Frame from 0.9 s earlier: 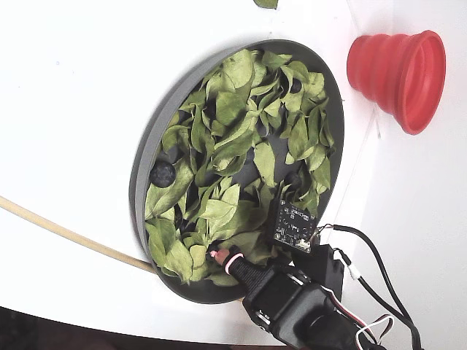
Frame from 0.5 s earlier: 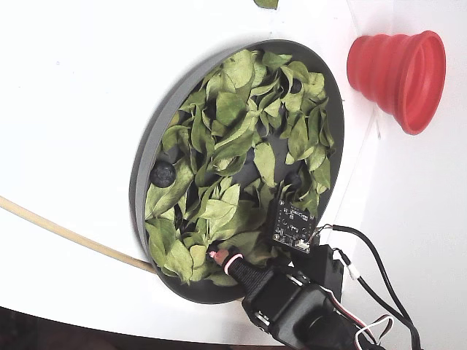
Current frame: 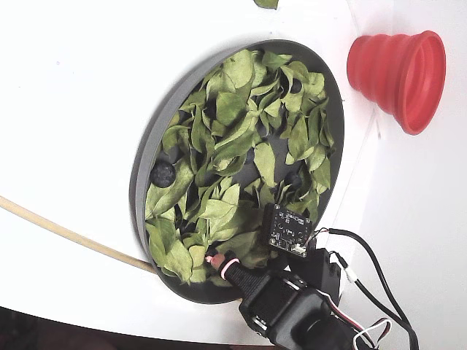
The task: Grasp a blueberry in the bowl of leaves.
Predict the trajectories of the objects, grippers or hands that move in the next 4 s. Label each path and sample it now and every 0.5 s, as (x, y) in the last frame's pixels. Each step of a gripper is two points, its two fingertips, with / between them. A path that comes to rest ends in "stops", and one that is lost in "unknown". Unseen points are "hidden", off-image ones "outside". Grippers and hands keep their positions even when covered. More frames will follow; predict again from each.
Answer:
black robot gripper: (207, 259)/(215, 252) (215, 255)/(221, 250) (213, 254)/(219, 249) (208, 254)/(215, 248) (202, 252)/(211, 247) (197, 250)/(206, 245) (196, 249)/(205, 245) (197, 249)/(206, 244) (200, 249)/(209, 244)

